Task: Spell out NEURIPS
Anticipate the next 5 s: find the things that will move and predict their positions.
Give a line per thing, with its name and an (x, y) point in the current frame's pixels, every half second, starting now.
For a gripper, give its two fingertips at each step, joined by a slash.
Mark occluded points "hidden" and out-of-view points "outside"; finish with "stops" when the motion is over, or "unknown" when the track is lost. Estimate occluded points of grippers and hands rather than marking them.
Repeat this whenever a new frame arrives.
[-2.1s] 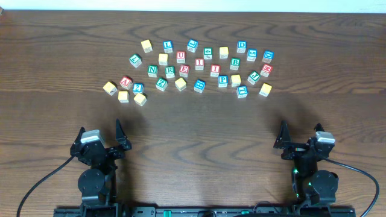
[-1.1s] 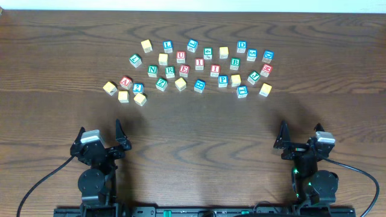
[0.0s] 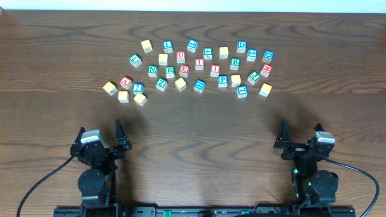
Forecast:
robot's left gripper: (84, 129)/(116, 121) (84, 129)/(116, 121) (84, 129)/(116, 121) (84, 129)/(116, 121) (84, 129)/(116, 121) (94, 127)/(125, 121) (91, 93)/(124, 87) (88, 70)/(123, 65) (89, 71)/(123, 66) (91, 72)/(125, 66) (93, 47)/(128, 41)
robot's right gripper: (284, 121)/(316, 124) (284, 121)/(316, 124) (284, 121)/(316, 124) (284, 121)/(316, 124) (284, 121)/(316, 124) (284, 121)/(316, 124) (286, 119)/(318, 122) (285, 118)/(318, 121) (284, 112)/(318, 111) (273, 77)/(306, 73) (262, 55)/(291, 53)

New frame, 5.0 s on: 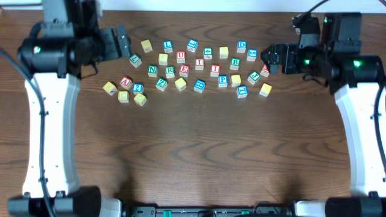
robot's left gripper: (93, 47)/(128, 41) (112, 48)/(144, 45) (121, 45)/(151, 40) (135, 58)/(157, 56) (141, 65)/(157, 65) (143, 62)/(158, 62) (144, 67)/(158, 67) (145, 67)/(158, 67) (150, 72)/(159, 72) (150, 73)/(158, 73) (139, 43)/(152, 42)

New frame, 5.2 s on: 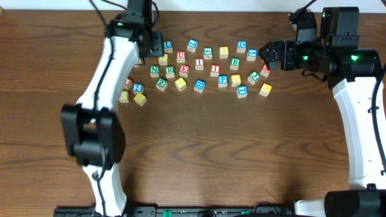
green N letter block: (154, 71) (154, 71) (155, 72) (153, 68) (152, 71) (158, 92) (165, 109) stops
robot's left gripper: (141, 51)/(158, 50) (147, 66)/(161, 66) (151, 70)/(159, 70) (151, 70)/(157, 70) (139, 61)/(147, 60) (158, 99)/(165, 98) (160, 110)/(167, 109) (161, 110)/(167, 110) (158, 110)/(170, 110) (159, 96)/(172, 96) (157, 61)/(172, 60)

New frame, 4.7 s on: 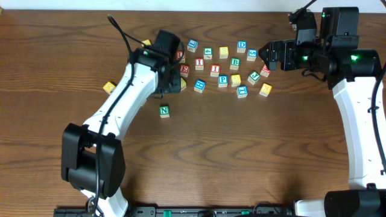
robot's left gripper: (159, 86)/(173, 85) (151, 50)/(166, 48) (152, 50)/(166, 49) (166, 49)/(180, 49) (178, 51)/(193, 50) (195, 65)/(211, 64) (179, 58)/(195, 57) (177, 51)/(192, 52) (168, 47)/(185, 49) (169, 49)/(185, 50) (171, 51)/(184, 52)

